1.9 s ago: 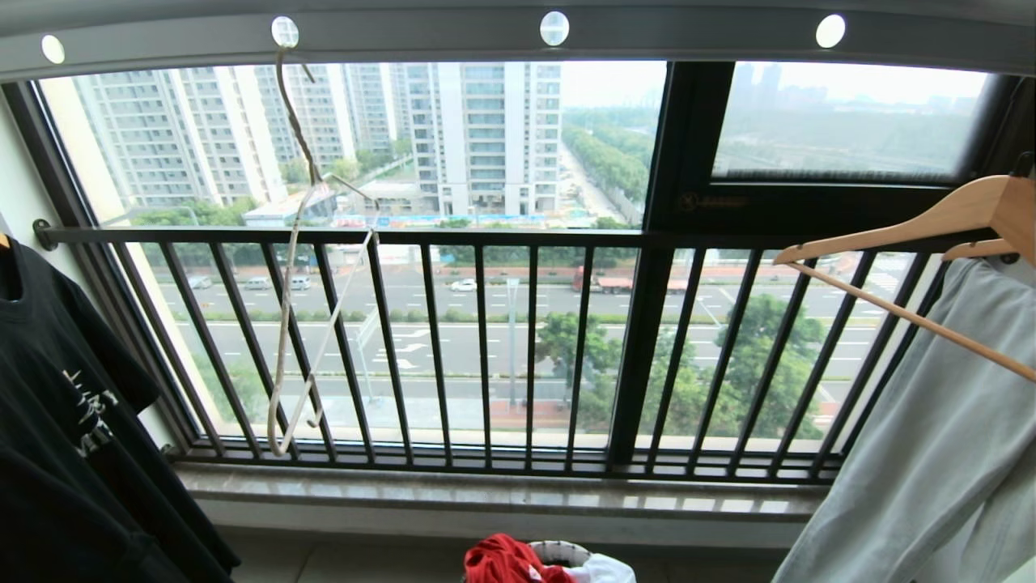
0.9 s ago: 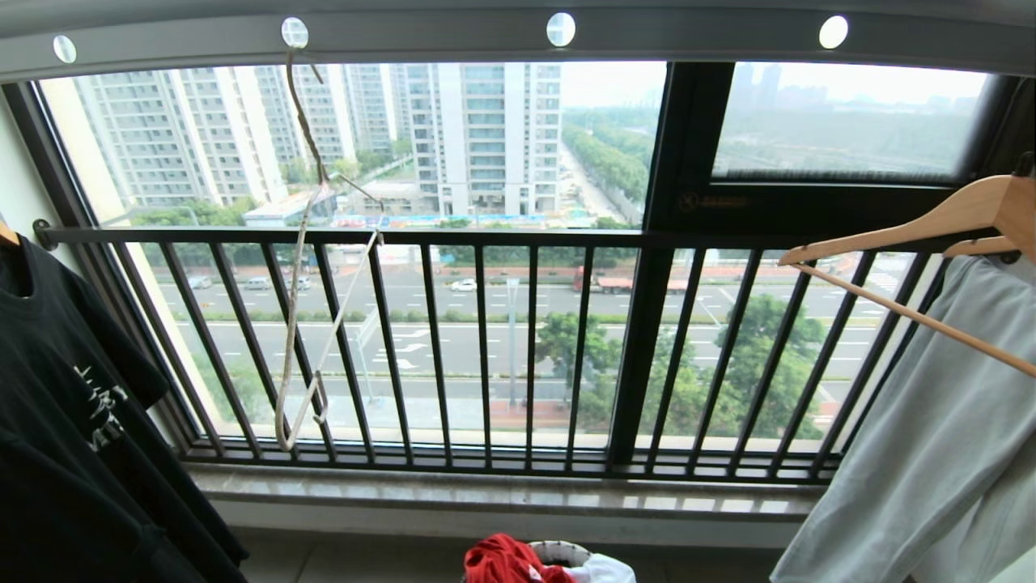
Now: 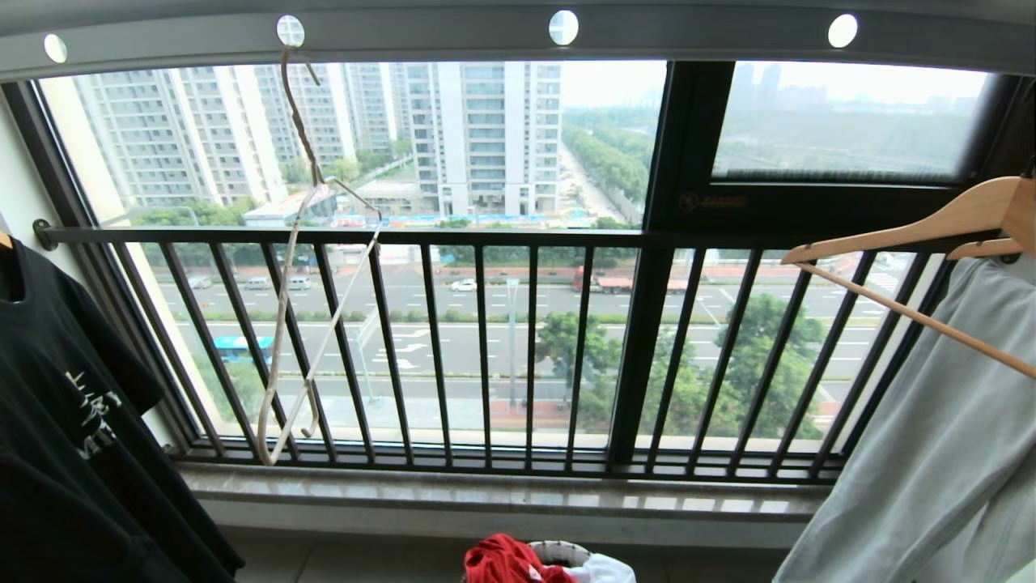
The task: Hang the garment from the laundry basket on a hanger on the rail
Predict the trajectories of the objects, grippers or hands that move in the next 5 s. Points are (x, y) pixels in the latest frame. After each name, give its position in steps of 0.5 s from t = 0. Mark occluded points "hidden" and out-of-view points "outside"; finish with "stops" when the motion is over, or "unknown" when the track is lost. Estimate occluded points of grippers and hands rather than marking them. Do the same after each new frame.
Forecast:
robot's left gripper: outside outside outside outside (98, 324) (170, 262) (245, 242) (255, 229) (278, 219) (292, 224) (293, 226)

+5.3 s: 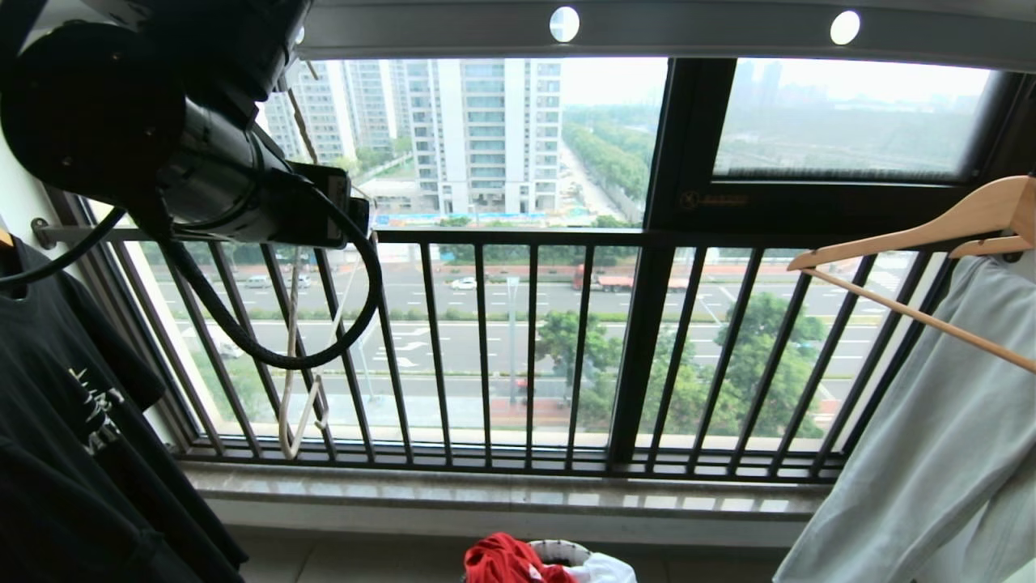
white wire hanger: (325, 266) (320, 267) (317, 267) (314, 265) (306, 263) (303, 262) (299, 260) (295, 257) (275, 251) (254, 259) (249, 285)
robot's left gripper: (291, 221) (300, 229) (294, 252) (286, 260) (286, 261) (293, 263) (289, 260) (285, 253) (277, 245) (250, 214) (214, 168)

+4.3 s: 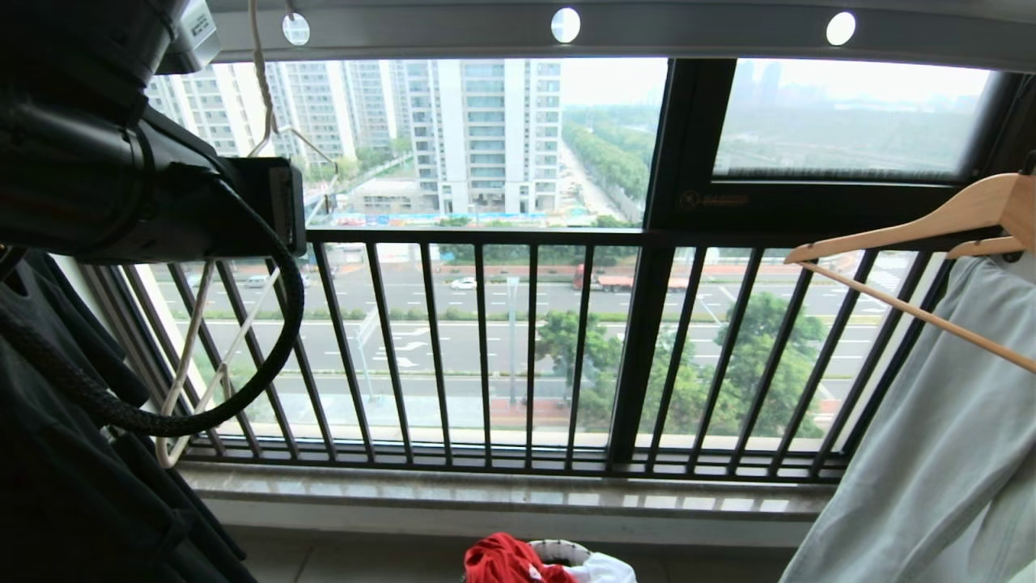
white wire hanger: (256, 246) (251, 273) (247, 299) (252, 339) (299, 410) (356, 428) (372, 437) (369, 433) stops
robot's left gripper: (256, 231) (247, 187) (155, 190) (200, 425) (260, 438) (340, 445) (346, 463) (343, 460) stops

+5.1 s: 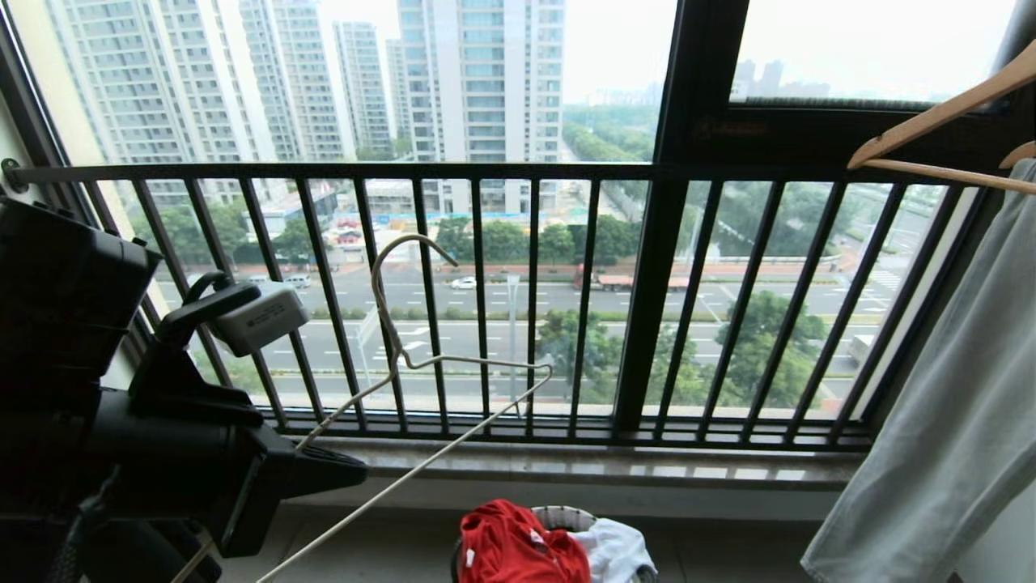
red T-shirt: (523, 555) (525, 542) (527, 529) (528, 516) (529, 507) (529, 507) (530, 501) (531, 493) (531, 480) (531, 468) (531, 457)

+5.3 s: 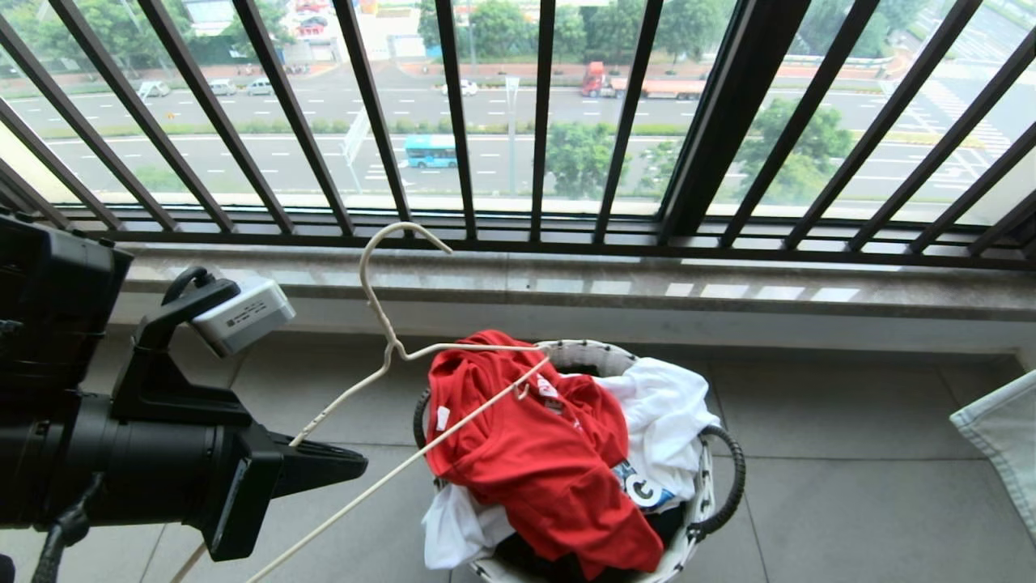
white wire hanger: (361, 413) (356, 405) (352, 398) (327, 372) (299, 344) (269, 315) (242, 286) (224, 269) (214, 261) (205, 254) (197, 248)
robot's left gripper: (335, 458) (334, 462) (332, 448) (314, 422) (287, 388) (266, 358) (243, 329) (222, 318) (209, 310) (199, 307) (192, 305)
robot's right gripper: outside outside outside outside outside (775, 413) (605, 417) (538, 435) (503, 454) (494, 453) (487, 463)

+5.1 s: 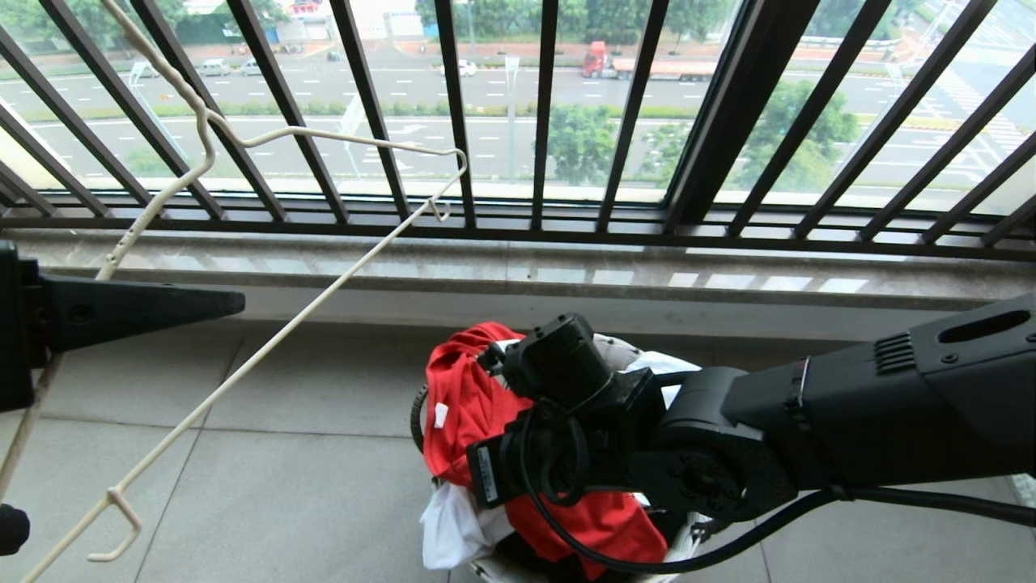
white wire hanger: (194, 246) (185, 239) (176, 231) (174, 229) (173, 228) (173, 227) (171, 225) (171, 224) (177, 229) stops
robot's left gripper: (190, 304) (181, 301) (164, 293) (163, 293) (161, 291) (161, 290) (159, 288) (158, 287) (166, 289) stops
robot's right gripper: (487, 461) (482, 456) (479, 447) (474, 466) (467, 470) (482, 473) (482, 473) (474, 488) outside outside outside

